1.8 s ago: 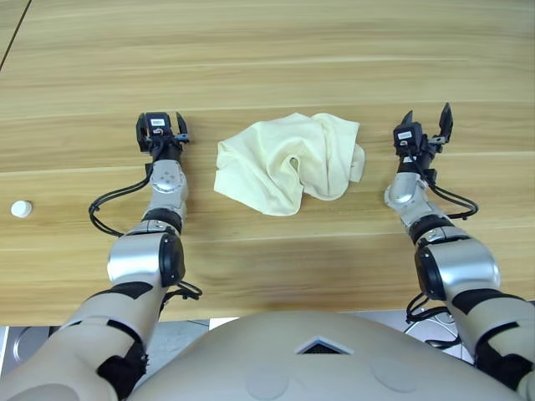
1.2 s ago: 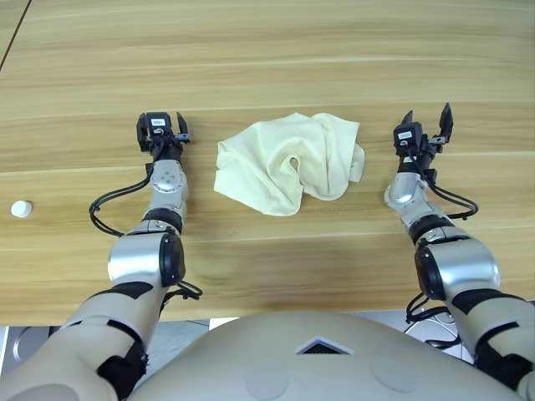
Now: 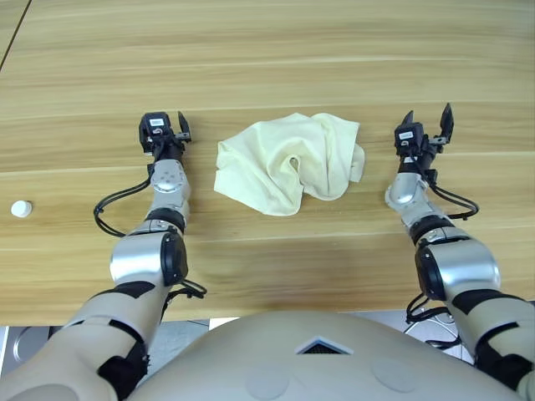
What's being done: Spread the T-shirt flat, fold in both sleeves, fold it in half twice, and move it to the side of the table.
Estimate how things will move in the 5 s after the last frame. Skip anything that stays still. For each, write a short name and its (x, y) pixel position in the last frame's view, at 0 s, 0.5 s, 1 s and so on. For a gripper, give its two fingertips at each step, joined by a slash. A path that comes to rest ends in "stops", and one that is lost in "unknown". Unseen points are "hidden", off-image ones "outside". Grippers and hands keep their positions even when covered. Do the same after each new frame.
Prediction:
pale yellow T-shirt: (289, 163) (289, 163) (289, 163) (289, 163) (289, 163) (292, 180) (293, 167) (287, 33) (285, 50) (285, 104) (284, 158)
left gripper: (145, 115)/(179, 111) (211, 165)/(228, 185) (263, 213)/(263, 250) (267, 179)/(262, 211) (264, 185)/(258, 207) (229, 168)/(223, 187) (201, 155)/(194, 170) outside outside outside (185, 166)/(198, 185)
right gripper: (413, 109)/(448, 102) (374, 168)/(397, 149) (344, 216)/(354, 187) (336, 200)/(342, 172) (339, 195)/(342, 173) (377, 195)/(375, 177) (406, 194)/(401, 180) outside outside outside (380, 209)/(389, 195)

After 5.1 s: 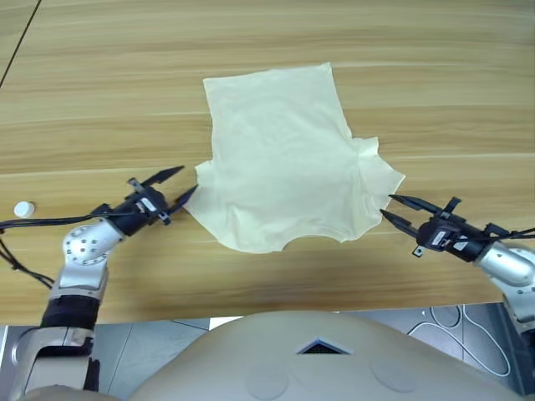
pale yellow T-shirt: (284, 169) (275, 172) (268, 175) (267, 176) (268, 177) (268, 177) (268, 177) (269, 176) (273, 174) stops
left gripper: (185, 166)/(198, 185) (189, 189)/(197, 207) (171, 178)/(181, 197) (141, 190)/(153, 206) (159, 197)/(165, 215) (162, 198)/(163, 206) (161, 198)/(162, 203) (169, 180)/(170, 185) (212, 179)/(212, 183) (238, 197)/(239, 204) (239, 219)/(242, 231)
right gripper: (380, 209)/(389, 195) (377, 208)/(386, 195) (371, 199)/(380, 185) (361, 187)/(367, 173) (367, 194)/(374, 180) (370, 197)/(379, 183) (372, 197)/(380, 183) (373, 197)/(381, 183) (372, 196)/(381, 182) (372, 193)/(381, 179) (373, 190)/(382, 175)

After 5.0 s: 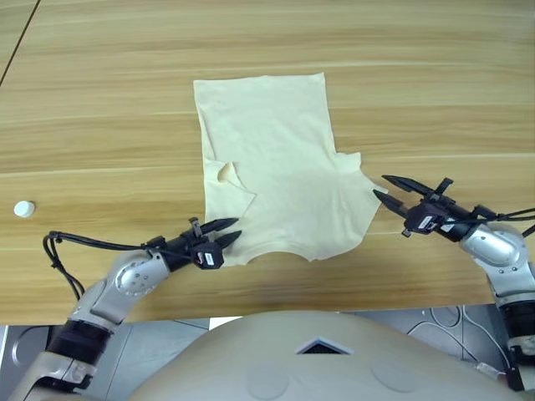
left gripper: (239, 219)/(242, 231) (240, 208)/(246, 222) (241, 200)/(248, 214) (241, 196)/(248, 210) (239, 190)/(247, 204) (243, 189)/(251, 202) (243, 186)/(251, 200) (165, 209)/(169, 221) (219, 246)/(215, 262) (224, 254)/(220, 264) (227, 256)/(222, 263)
right gripper: (373, 190)/(382, 175) (377, 198)/(383, 185) (380, 200)/(382, 188) (382, 195)/(380, 185) (373, 185)/(371, 177) (335, 200)/(329, 190) (313, 200)/(316, 187) (396, 188)/(405, 172) (384, 229)/(388, 215) (368, 240)/(370, 226) (359, 241)/(356, 227)

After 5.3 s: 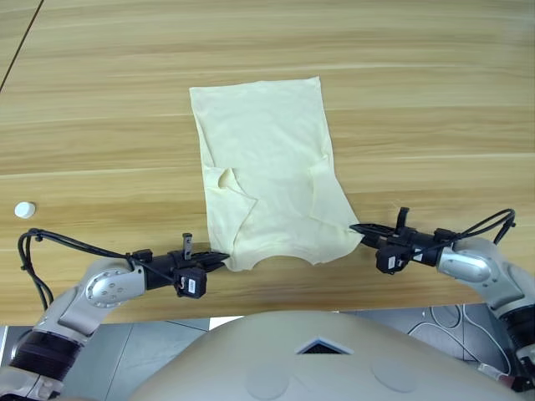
pale yellow T-shirt: (270, 175) (281, 195) (276, 157) (277, 137) (278, 129) (277, 129) (275, 129) (271, 136) (288, 146) (320, 156) (352, 166)
left gripper: (230, 256)/(226, 263) (232, 278)/(228, 287) (214, 153)/(217, 160) (214, 106)/(217, 112) (201, 89)/(211, 95) (167, 96)/(183, 104) (152, 98)/(171, 107) (158, 98)/(179, 106) (199, 111)/(214, 121) (260, 132)/(268, 145) (321, 152)/(321, 169)
right gripper: (358, 239)/(349, 226) (368, 267)/(357, 254) (364, 165)/(359, 151) (350, 103)/(349, 91) (326, 80)/(331, 66) (265, 133)/(267, 119) (231, 162)/(232, 145) (225, 166)/(224, 152) (256, 158)/(257, 145) (312, 134)/(322, 119) (369, 110)/(386, 93)

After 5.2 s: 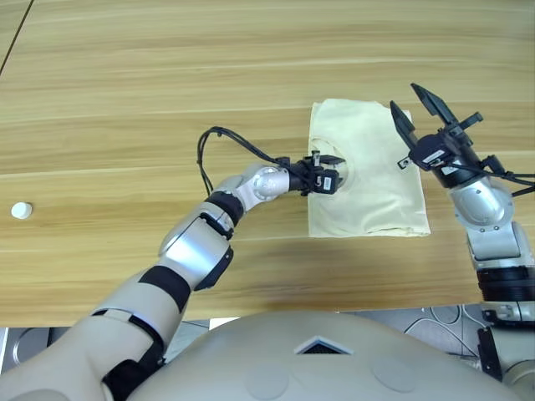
pale yellow T-shirt: (364, 170) (332, 196) (319, 206) (319, 206) (320, 206) (320, 207) (314, 211) (309, 214) (304, 211) (304, 181) (303, 156)
left gripper: (345, 160)/(343, 179) (311, 187)/(309, 205) (247, 193)/(251, 216) (226, 242)/(221, 270) (265, 242)/(256, 267) (275, 252)/(266, 275) (272, 261)/(264, 278) (269, 269)/(263, 281) (265, 262)/(262, 270) (258, 193)/(258, 202) (238, 135)/(245, 145)
right gripper: (391, 100)/(411, 83) (382, 117)/(401, 101) (388, 198)/(398, 180) (380, 269)/(382, 247) (371, 275)/(370, 251) (373, 273)/(373, 251) (372, 274)/(370, 256) (372, 274)/(368, 261) (369, 259)/(364, 249) (358, 180)/(359, 171) (343, 117)/(351, 107)

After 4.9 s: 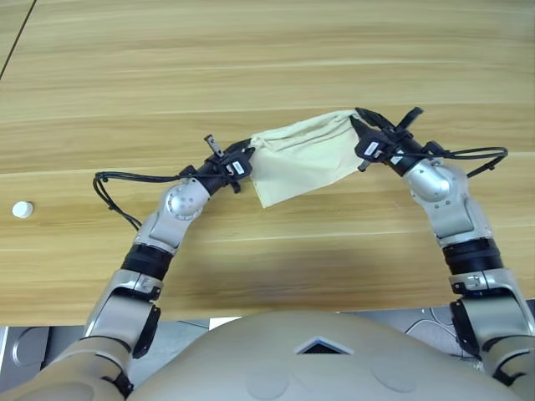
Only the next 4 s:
pale yellow T-shirt: (303, 156) (300, 155) (297, 155) (434, 175) (517, 187) (517, 187) (517, 187) hidden hidden
left gripper: (252, 139)/(255, 148) (180, 119)/(205, 132) (163, 125)/(196, 129) (135, 133)/(170, 130) (141, 121)/(177, 118) (177, 97)/(212, 99) (177, 99)/(212, 100) (173, 99)/(209, 99) (171, 99)/(206, 99)
right gripper: (349, 116)/(355, 108) (318, 120)/(334, 103) (289, 129)/(314, 114) outside outside (350, 82)/(374, 76) (329, 96)/(357, 89) (331, 97)/(363, 90) (334, 98)/(367, 90)

